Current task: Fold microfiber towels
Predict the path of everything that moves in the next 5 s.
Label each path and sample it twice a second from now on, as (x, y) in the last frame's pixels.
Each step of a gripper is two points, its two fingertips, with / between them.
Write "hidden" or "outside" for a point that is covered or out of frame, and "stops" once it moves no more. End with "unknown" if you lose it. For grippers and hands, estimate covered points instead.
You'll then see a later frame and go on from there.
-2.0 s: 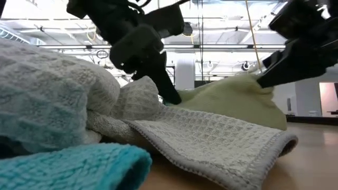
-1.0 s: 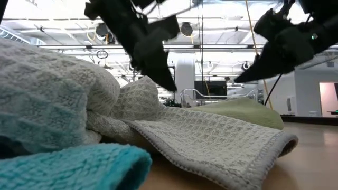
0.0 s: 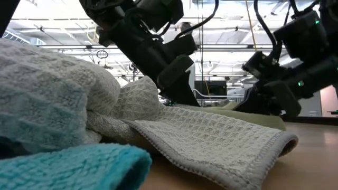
pale green microfiber towel: (231, 117) (231, 117) (231, 117) (231, 117) (229, 116) (226, 114) (224, 110) (219, 93) (215, 77) (213, 70) (211, 73)
robot's left gripper: (195, 108)/(199, 110) (198, 71)/(202, 69) (214, 90)/(222, 97) (207, 122)/(216, 136) (204, 131)/(205, 132) (207, 121)/(208, 121) (210, 114)/(211, 114) (203, 97)/(205, 99) (190, 48)/(196, 49) (194, 47)/(203, 52) (204, 60)/(211, 68)
robot's right gripper: (228, 120)/(228, 120) (224, 89)/(224, 89) (250, 94)/(250, 94) (239, 76)/(238, 77) (253, 91)/(247, 92) (235, 118)/(229, 108) (218, 124)/(218, 117) (216, 102)/(216, 101) (217, 67)/(217, 67) (216, 61)/(216, 60) (214, 65)/(214, 64)

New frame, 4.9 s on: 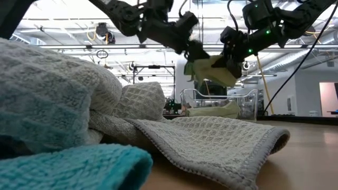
pale green microfiber towel: (210, 72) (215, 77) (215, 81) (211, 86) (208, 88) (208, 88) (209, 88) (210, 89) (211, 94) (211, 97) (212, 97)
robot's left gripper: (201, 51)/(209, 58) (201, 75)/(203, 77) (197, 75)/(199, 78) (183, 68)/(186, 73) (181, 70)/(184, 74) (190, 71)/(194, 73) (189, 78)/(193, 82) (191, 80)/(192, 81) (190, 80)/(191, 81) (196, 78)/(197, 79) (196, 78)/(197, 78)
robot's right gripper: (213, 65)/(214, 64) (215, 71)/(215, 70) (217, 78)/(217, 77) (213, 82)/(213, 81) (208, 83)/(207, 82) (207, 78)/(207, 77) (207, 80)/(207, 79) (211, 88)/(211, 88) (214, 94)/(213, 92) (214, 95)/(211, 90) (213, 92)/(210, 88)

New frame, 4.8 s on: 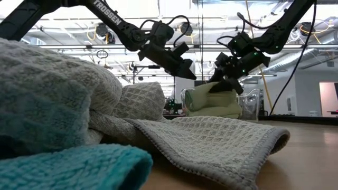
pale green microfiber towel: (211, 97) (212, 98) (215, 101) (218, 105) stops
robot's left gripper: (195, 79)/(196, 79) (197, 78)/(198, 78) (199, 78)/(200, 78) (188, 65)/(189, 65) (187, 64)/(188, 64) (188, 65)/(189, 65) (182, 67)/(183, 67) (165, 70)/(165, 70) (137, 63)/(133, 60) (73, 66)/(25, 51) (46, 83)/outside
robot's right gripper: (211, 90)/(208, 85) (214, 91)/(212, 90) (222, 88)/(221, 89) (222, 82)/(221, 83) (222, 100)/(222, 100) (224, 107)/(224, 107) (218, 85)/(218, 85) (217, 62)/(217, 62) (224, 57)/(224, 57) (221, 54)/(221, 54) (221, 60)/(221, 60)

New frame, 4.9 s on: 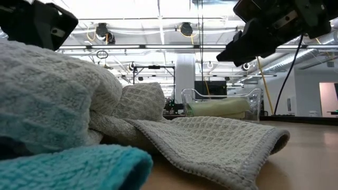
gray waffle-weave towel: (121, 115) (131, 104) (140, 92) (177, 100) (182, 100) (184, 96) (186, 96) (186, 94) (182, 89) (176, 88) (170, 87)
turquoise microfiber towel: (71, 172) (75, 161) (78, 151) stops
robot's left gripper: (51, 71)/outside (79, 85)/(52, 96) (139, 60)/(138, 61) (176, 66)/(176, 66) (178, 71)/(178, 71) (185, 59)/(185, 59) (190, 51)/(191, 50) (161, 46)/(163, 39) (160, 64)/(163, 64) (167, 67)/(167, 67) (151, 11)/(151, 10)
robot's right gripper: (221, 58)/(221, 58) (218, 60)/(218, 60) (214, 58)/(214, 58) (210, 53)/(210, 55) (203, 63)/(206, 66) (193, 62)/(202, 62) (193, 81)/(194, 81) (192, 71)/(193, 71) (191, 58)/(192, 58) (191, 56)/(192, 57) (209, 71)/(208, 72)

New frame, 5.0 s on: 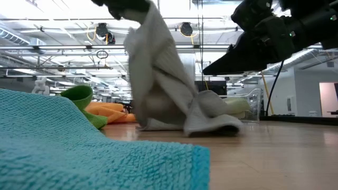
gray waffle-weave towel: (170, 87) (167, 87) (162, 92) (154, 100) (148, 104) (153, 107) (157, 109) (205, 117) (217, 120) stops
robot's left gripper: (151, 11)/(151, 10) (147, 3)/(147, 3) (153, 21)/(153, 20) (139, 44)/(138, 44) (90, 83)/(89, 82) (108, 86)/(107, 86) (108, 86)/(108, 86) (113, 93)/(113, 93) (120, 89)/(120, 89) (123, 88)/(123, 88) (129, 85)/(129, 85)
robot's right gripper: (209, 71)/(208, 72) (208, 42)/(210, 47) (196, 56)/(203, 61) (203, 75)/(204, 81) (180, 78)/(186, 84) (178, 94)/(184, 98) (197, 116)/(197, 116) (250, 130)/(250, 131) (220, 91)/(229, 94) (219, 114)/(230, 117) (213, 123)/(224, 128)

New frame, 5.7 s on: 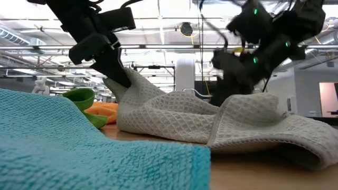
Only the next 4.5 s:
gray waffle-weave towel: (217, 121) (211, 103) (206, 84) (211, 88) (222, 97) (225, 71) (232, 70) (236, 94) (219, 98) (214, 95)
robot's left gripper: (130, 86)/(130, 86) (151, 45)/(150, 44) outside (152, 49)/(152, 49) (153, 78)/(153, 78) outside outside (158, 57)/(158, 57) (148, 59)/(148, 59) (143, 58)/(143, 58)
robot's right gripper: (208, 107)/(208, 108) (230, 26)/(230, 26) outside (246, 21)/(246, 21) (249, 45)/(249, 45) outside outside (252, 11)/(252, 11) (255, 34)/(255, 34) (275, 61)/(275, 61)

